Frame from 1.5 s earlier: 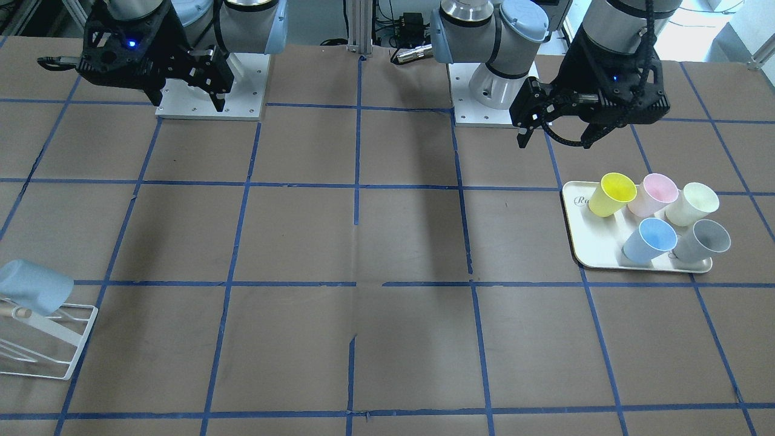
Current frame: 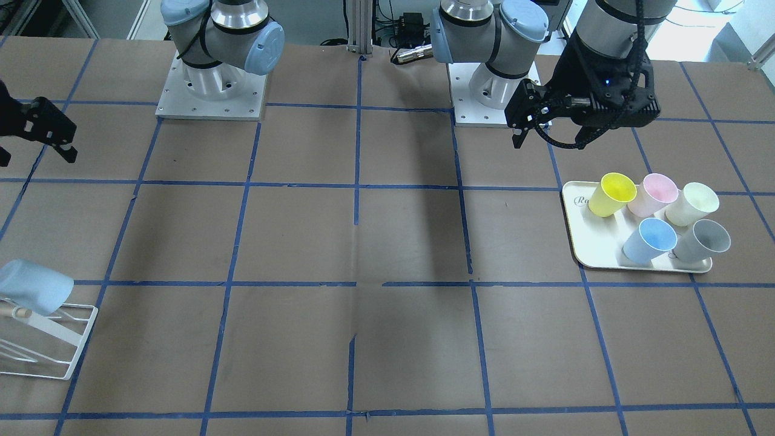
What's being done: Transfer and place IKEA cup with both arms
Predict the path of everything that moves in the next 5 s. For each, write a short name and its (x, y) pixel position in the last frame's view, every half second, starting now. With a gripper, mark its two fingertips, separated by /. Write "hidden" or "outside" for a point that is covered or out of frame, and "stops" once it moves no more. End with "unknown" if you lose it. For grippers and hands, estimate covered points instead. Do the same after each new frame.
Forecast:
robot's right gripper: (74, 158)/(13, 161) (33, 198)/outside (32, 222)/outside (39, 236)/outside (42, 249)/outside (49, 260)/(3, 257) (50, 265)/(2, 261) (53, 267)/(6, 264) (54, 269)/(8, 266) (47, 272)/(23, 270) (36, 271)/(28, 271)

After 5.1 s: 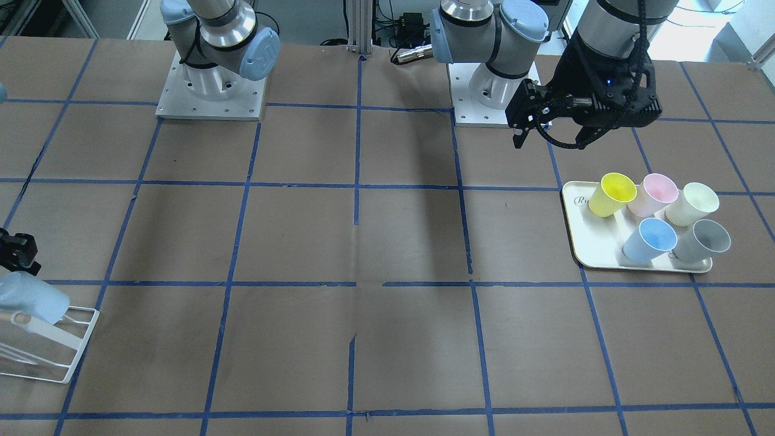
light blue plastic cup: (31, 297) (33, 292) (33, 292) (33, 292) (30, 293) (30, 293) (31, 292) (23, 287) (15, 282) (6, 271) (65, 248)
robot's right gripper: (36, 271)/(27, 271) (46, 271)/(6, 268) (44, 274)/(2, 273) (44, 280)/(3, 279) (38, 285)/outside (39, 289)/outside (37, 290)/(2, 290) (34, 288)/outside (15, 280)/outside outside (11, 215)/outside

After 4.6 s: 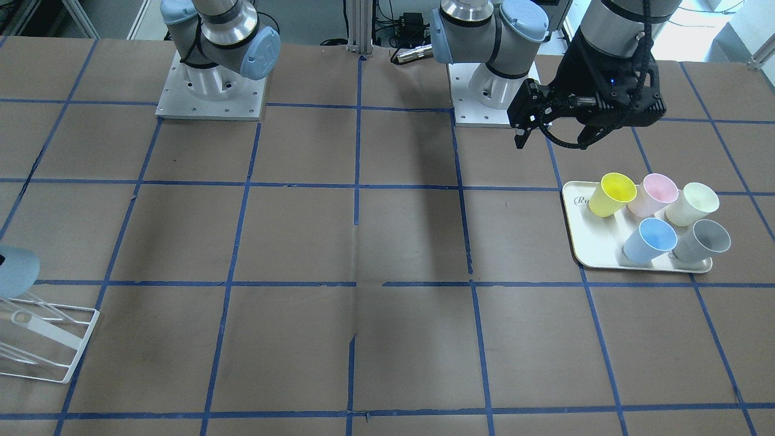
light blue plastic cup: (5, 270) (73, 246) (145, 221) (261, 191) (310, 156) (356, 121) (381, 103) (383, 102) (386, 101) (391, 98) (397, 94)
robot's left gripper: (578, 146)/(521, 145) (579, 146)/(522, 145) (576, 147)/(522, 143) (571, 145)/(530, 134) (535, 135)/(515, 105) (485, 116)/(486, 67) (442, 96)/(437, 24) (431, 71)/outside (428, 78)/(409, 1) (430, 82)/(408, 5) (427, 87)/(404, 12)
robot's right gripper: outside (19, 211)/outside (144, 207)/(109, 219) (250, 180)/(227, 196) (309, 148)/(303, 162) (332, 120)/(335, 134) (360, 105)/(360, 119) (361, 106)/(361, 119) (362, 106)/(361, 118) (364, 105)/(363, 117) (380, 95)/(377, 108)

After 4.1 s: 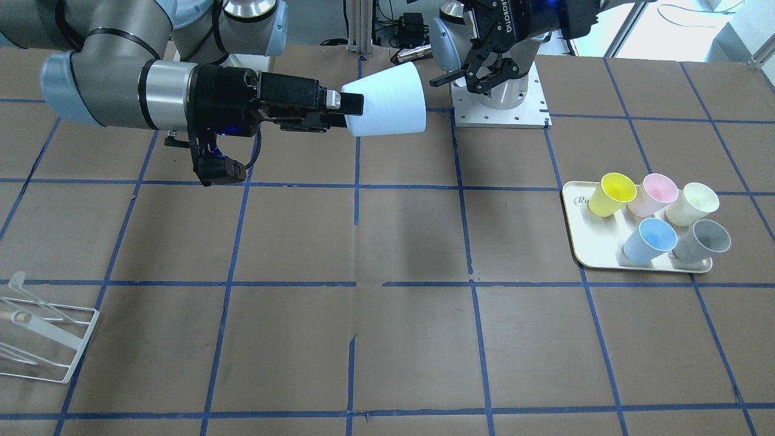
light blue plastic cup: (386, 101) (393, 97) (399, 93) (405, 90) (407, 90) (408, 91) (409, 92) (421, 103) (435, 115) (468, 137) (536, 166)
robot's left gripper: (429, 79)/(409, 3) (430, 83)/(408, 6) (426, 89)/(403, 15) (418, 88)/(399, 38) (413, 83)/(399, 44) (404, 64)/(403, 61) (405, 64)/(403, 60) (404, 63)/(403, 60) (419, 82)/(418, 80) (453, 109)/(451, 107) (520, 154)/(519, 153)
robot's right gripper: (362, 106)/(361, 118) (369, 102)/(368, 114) (381, 95)/(378, 107) (382, 95)/(379, 106) (382, 95)/(378, 107) (382, 95)/(379, 107) (381, 96)/(378, 107) (370, 95)/(367, 106) (336, 130)/(334, 131) (282, 176)/(282, 163) (237, 183)/(220, 163)

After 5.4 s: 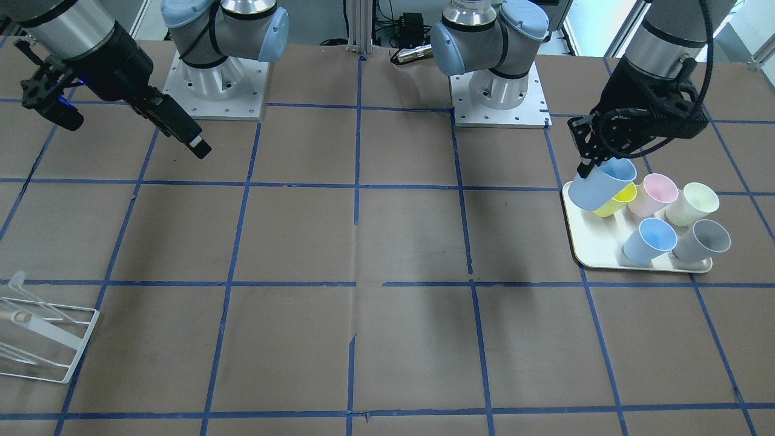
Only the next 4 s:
light blue plastic cup: (602, 184) (608, 201) (615, 218) (613, 227) (605, 229) (597, 231) stops
robot's left gripper: (582, 176)/(580, 175) (609, 204)/(607, 204) (613, 215)/(612, 215) (601, 221)/(599, 220) (593, 224)/(590, 223) (611, 225)/(579, 221) (629, 221)/(583, 214) (568, 203)/(512, 195) (559, 175)/(500, 168)
robot's right gripper: (205, 154)/(175, 134) (200, 134)/(154, 113) (216, 133)/(163, 118) (205, 133)/(152, 121) (198, 127)/(145, 114) (198, 123)/(144, 111) (203, 123)/(149, 111) stops

